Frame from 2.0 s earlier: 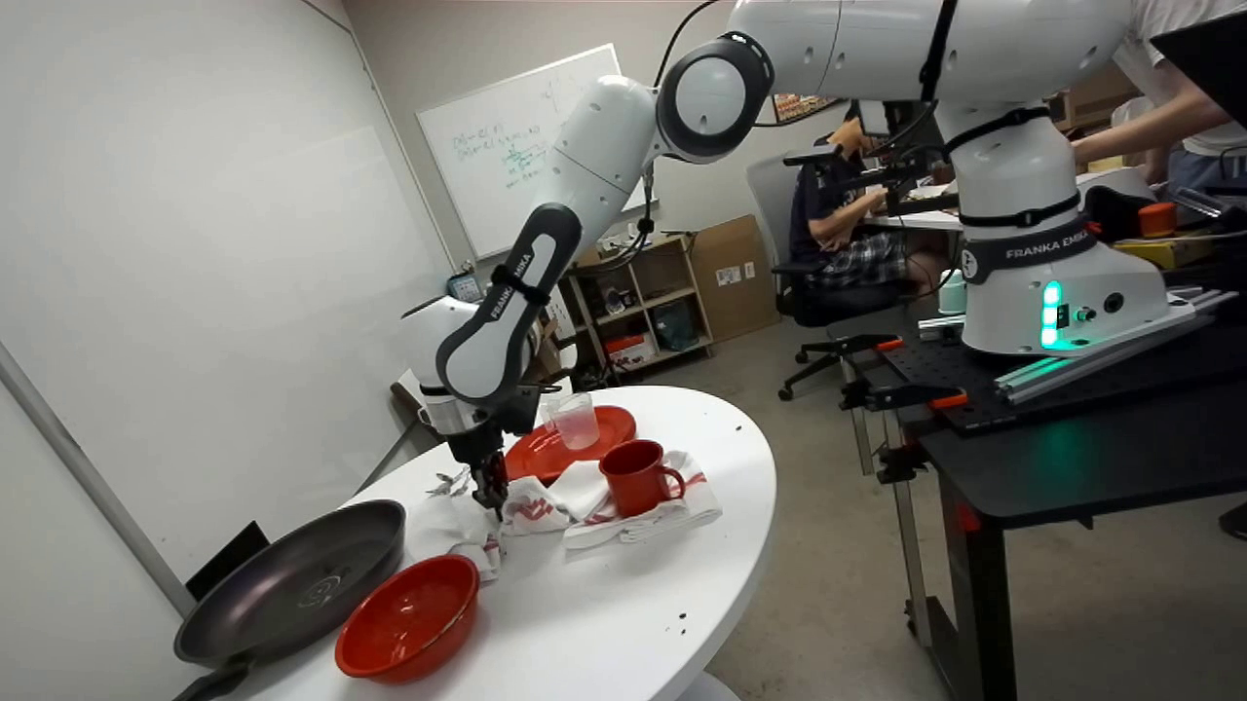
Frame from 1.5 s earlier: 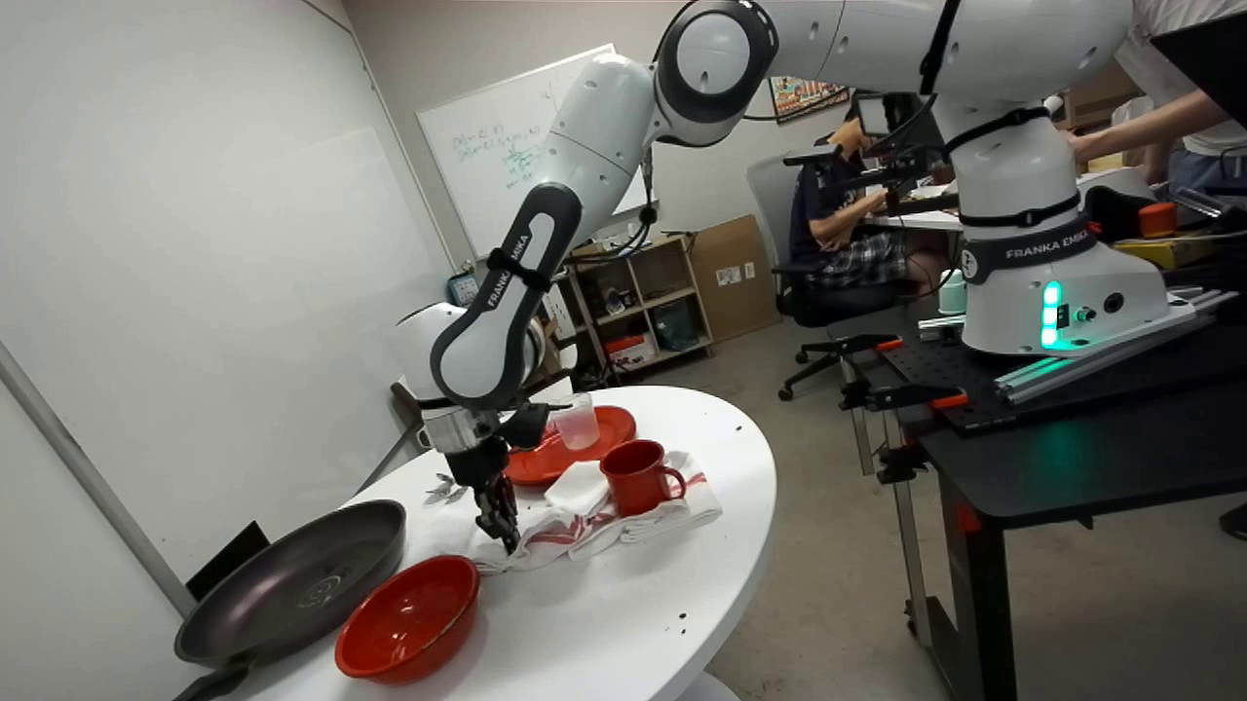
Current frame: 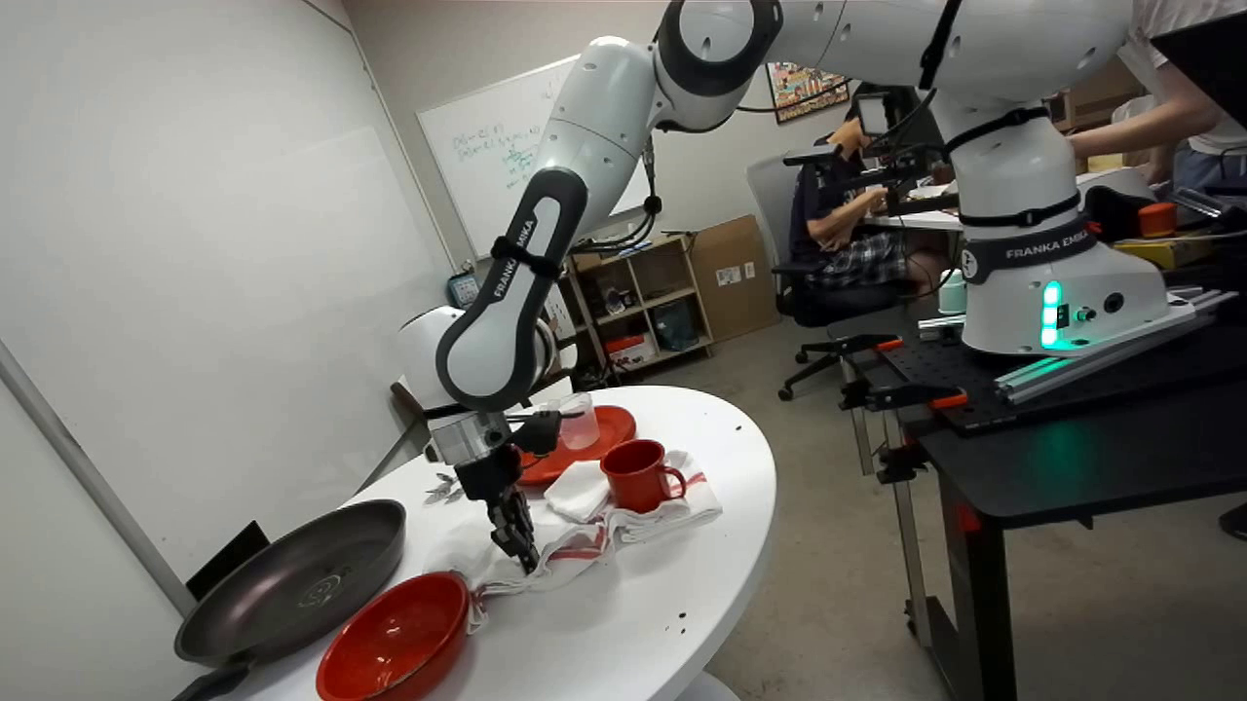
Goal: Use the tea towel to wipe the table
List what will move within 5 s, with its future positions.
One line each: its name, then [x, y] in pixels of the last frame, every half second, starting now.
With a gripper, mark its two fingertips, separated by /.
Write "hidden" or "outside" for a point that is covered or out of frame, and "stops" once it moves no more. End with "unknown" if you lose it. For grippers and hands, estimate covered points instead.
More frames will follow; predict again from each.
white tea towel with red stripes: [511, 561] [501, 546] [490, 531] [481, 527] [470, 526] [465, 535] [463, 549] [462, 559] [462, 549] [465, 538] [471, 531]
gripper: [536, 572]/[536, 574] [526, 550]/[526, 552] [520, 527]/[520, 528] [506, 522]/[506, 523] [491, 525]/[490, 527] [486, 541]/[485, 542] [481, 562]/[480, 563] [479, 574]/[479, 575] [483, 561]/[482, 562] [488, 540]/[488, 542] [493, 522]/[493, 524]

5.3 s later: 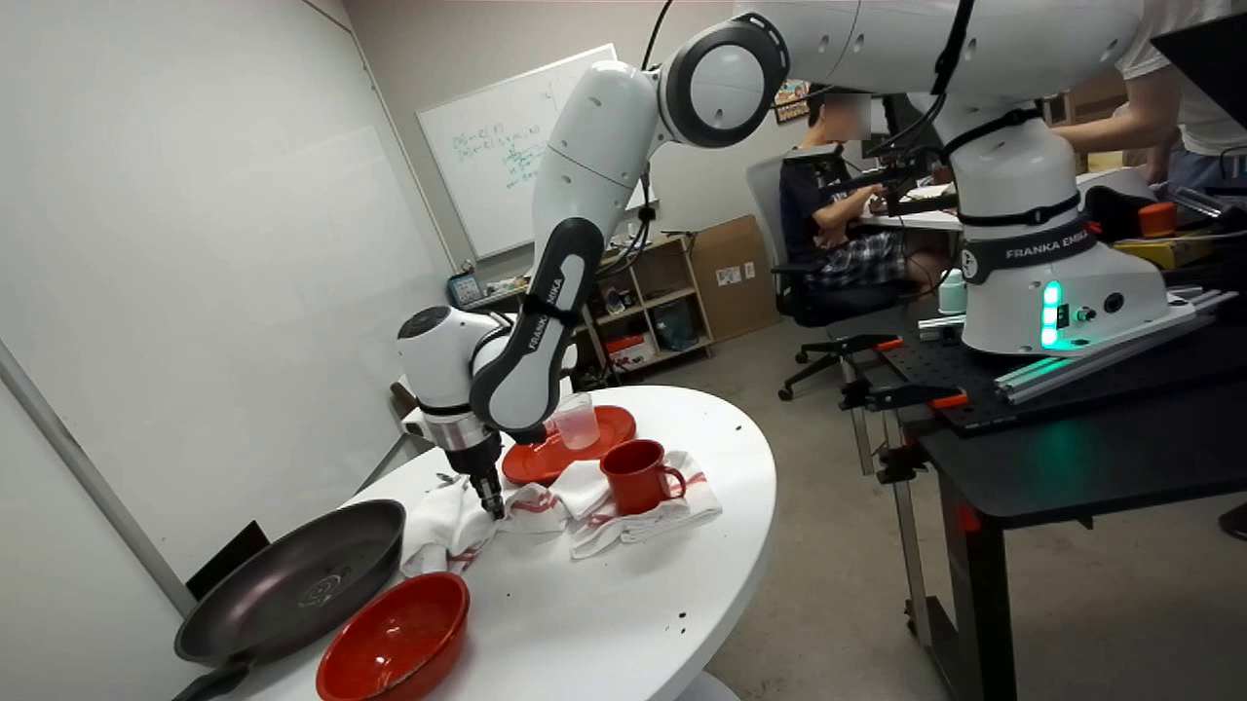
white tea towel with red stripes: [475, 526] [481, 526] [498, 534] [511, 542] [522, 549] [523, 550] [512, 544] [500, 537] [487, 529] [483, 520] [479, 514]
gripper: [497, 515]/[498, 517] [504, 519]/[505, 521] [522, 537]/[522, 539] [548, 553]/[548, 554] [561, 556]/[561, 557] [556, 551]/[556, 553] [542, 537]/[542, 538] [532, 535]/[532, 536] [512, 527]/[511, 529] [504, 512]/[503, 513] [505, 501]/[504, 502]

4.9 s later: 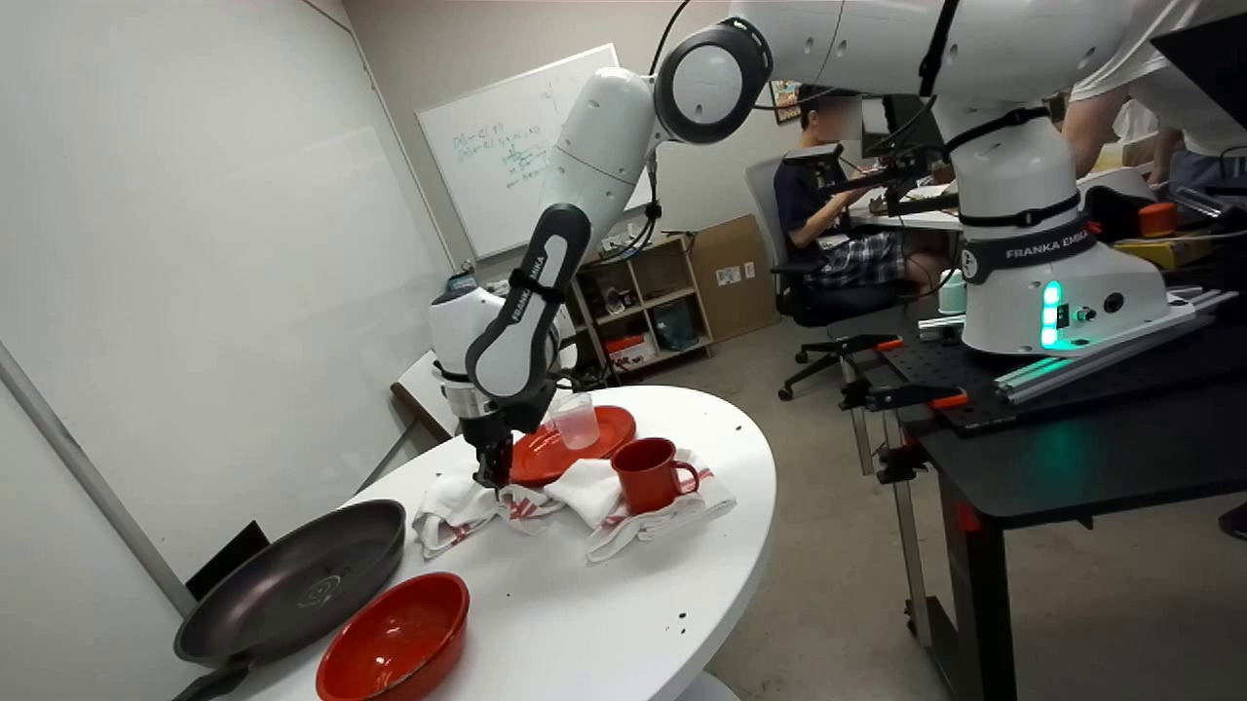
white tea towel with red stripes: [479, 512] [476, 523] [472, 534] stops
gripper: [504, 499]/[504, 500] [498, 516]/[498, 517] [485, 539]/[484, 541] [482, 549]/[481, 550] [490, 545]/[482, 562] [501, 539]/[486, 575] [492, 528]/[480, 563] [472, 481]/[463, 510] [504, 457]/[501, 480] [574, 461]/[592, 475] [629, 441]/[665, 447]

